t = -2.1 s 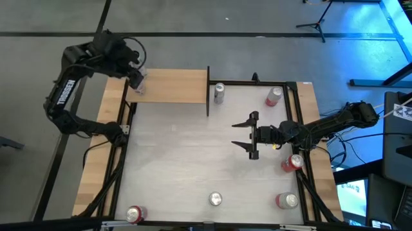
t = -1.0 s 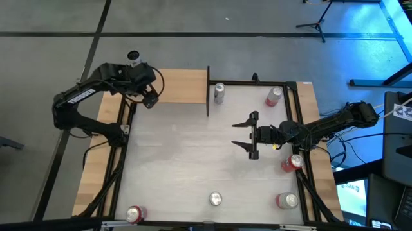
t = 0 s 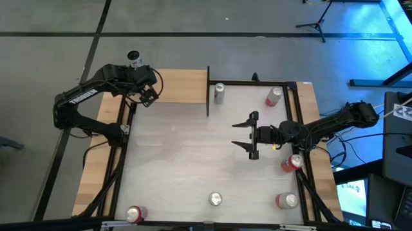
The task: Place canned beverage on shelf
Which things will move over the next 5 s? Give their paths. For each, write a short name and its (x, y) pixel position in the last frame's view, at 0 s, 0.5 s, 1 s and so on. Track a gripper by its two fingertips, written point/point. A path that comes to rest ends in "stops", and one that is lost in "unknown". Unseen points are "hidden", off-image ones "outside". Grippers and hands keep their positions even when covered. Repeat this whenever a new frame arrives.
robot's left gripper: (138, 81)/(148, 92) (138, 83)/(147, 93) (134, 82)/(144, 92) (140, 83)/(149, 94) (134, 83)/(143, 94) (147, 91)/(155, 103) (167, 109)/(171, 122) (189, 144)/(189, 158) (196, 173)/(195, 187) (203, 184)/(202, 198) (207, 186)/(206, 200)
robot's right gripper: (231, 141)/(232, 126) (231, 141)/(232, 126) (231, 141)/(232, 126) (231, 141)/(232, 126) (231, 141)/(232, 126) (231, 141)/(232, 126) (230, 141)/(231, 126) (229, 148)/(228, 134) (223, 183)/(220, 168) (227, 201)/(225, 187) (219, 204)/(218, 190)

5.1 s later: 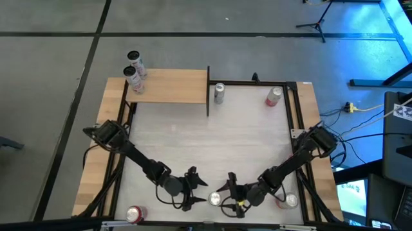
slim blue and silver can: (215, 198) (214, 201) (215, 201) (216, 198) (215, 194) (214, 189) (213, 184) (212, 185) (212, 188) (212, 190) (208, 185)
robot's left gripper: (208, 186)/(207, 200) (210, 185)/(209, 198) (208, 187)/(207, 201) (208, 188)/(206, 203) (210, 186)/(209, 202) (213, 182)/(212, 198) (211, 174)/(213, 189) (211, 172)/(213, 187) (212, 179)/(212, 196) (213, 183)/(213, 194) (207, 177)/(208, 188)
robot's right gripper: (219, 206)/(216, 193) (210, 208)/(207, 194) (209, 204)/(208, 194) (214, 201)/(214, 190) (209, 198)/(208, 187) (208, 198)/(207, 186) (207, 192)/(207, 181) (205, 190)/(206, 178) (206, 196)/(206, 184) (204, 196)/(204, 184) (220, 202)/(221, 179)

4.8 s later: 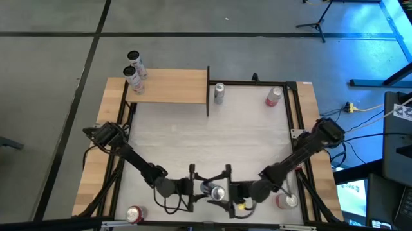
slim blue and silver can: (212, 190) (201, 177) (196, 172) (196, 172) (196, 172) (204, 172) (213, 165) (216, 158) (215, 162) (212, 168) (209, 171)
robot's left gripper: (212, 182)/(212, 192) (197, 169)/(198, 179) (188, 167)/(189, 177) (188, 167)/(189, 177) (188, 167)/(189, 177) (187, 167)/(187, 180) (179, 167)/(179, 179) (184, 164)/(186, 176) (196, 158)/(197, 173) (205, 161)/(205, 179) (204, 166)/(202, 183)
robot's right gripper: (209, 202)/(208, 181) (224, 192)/(227, 171) (209, 182)/(211, 163) (201, 180)/(202, 161) (201, 178)/(201, 165) (205, 177)/(205, 167) (222, 169)/(223, 159) (223, 162)/(224, 152) (221, 167)/(220, 156) (221, 171)/(219, 159) (216, 175)/(214, 163)

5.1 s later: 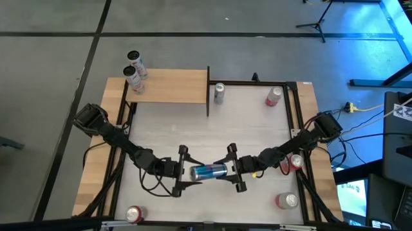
slim blue and silver can: (209, 172) (204, 170) (195, 168) (192, 168) stops
robot's left gripper: (204, 166)/(202, 183) (204, 166)/(202, 179) (194, 159)/(194, 170) (195, 163)/(195, 173) (196, 163)/(195, 176) (186, 156)/(186, 170) (181, 152)/(184, 163) (185, 159)/(187, 171) (184, 169)/(184, 182) (184, 153)/(187, 164) (188, 150)/(191, 162)
robot's right gripper: (216, 174)/(214, 163) (215, 176)/(213, 160) (217, 166)/(219, 151) (216, 163)/(218, 151) (216, 164)/(218, 152) (214, 178)/(213, 165) (195, 194)/(193, 182) (196, 188)/(195, 176) (200, 181)/(200, 169) (195, 193)/(193, 181) (194, 188)/(193, 175)

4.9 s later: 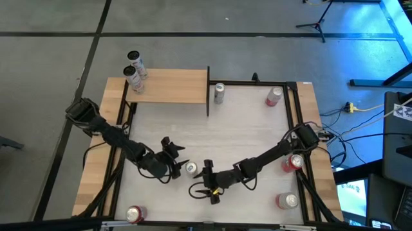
slim blue and silver can: (192, 169) (192, 172) (192, 171) (192, 171) (194, 171) (194, 171) (194, 169) (196, 168) (197, 173) (195, 178) (196, 184)
robot's left gripper: (186, 149)/(190, 160) (187, 159)/(188, 171) (185, 163)/(186, 175) (185, 164)/(188, 174) (189, 166)/(193, 175) (190, 165)/(195, 173) (190, 162)/(196, 169) (192, 162)/(196, 168) (193, 169)/(195, 176) (195, 173)/(195, 180) (195, 178)/(195, 185)
robot's right gripper: (195, 189)/(193, 177) (198, 187)/(197, 174) (197, 180)/(198, 168) (201, 176)/(202, 164) (200, 173)/(202, 162) (198, 172)/(200, 161) (196, 170)/(198, 159) (191, 167)/(195, 156) (209, 175)/(211, 163) (210, 181)/(210, 169) (206, 186)/(205, 174)

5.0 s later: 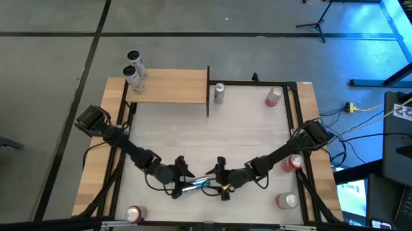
slim blue and silver can: (196, 184) (197, 191) (199, 187) (215, 169) hidden (252, 162) (248, 164) (242, 167) hidden (241, 167) (241, 167)
robot's left gripper: (195, 178)/(195, 185) (194, 179)/(193, 187) (194, 179)/(194, 187) (193, 179)/(192, 188) (192, 181)/(191, 189) (192, 181)/(191, 189) (192, 181)/(191, 189) (192, 181)/(191, 189) (193, 179)/(192, 187) (200, 176)/(200, 184) (223, 182)/(222, 191)
robot's right gripper: (206, 186)/(205, 174) (203, 193)/(201, 178) (204, 189)/(203, 179) (223, 175)/(223, 164) (245, 167)/(249, 157) (255, 169)/(259, 160) (250, 171)/(255, 161) (242, 175)/(247, 162) (247, 173)/(250, 158) (258, 173)/(264, 159) (255, 162)/(262, 150)

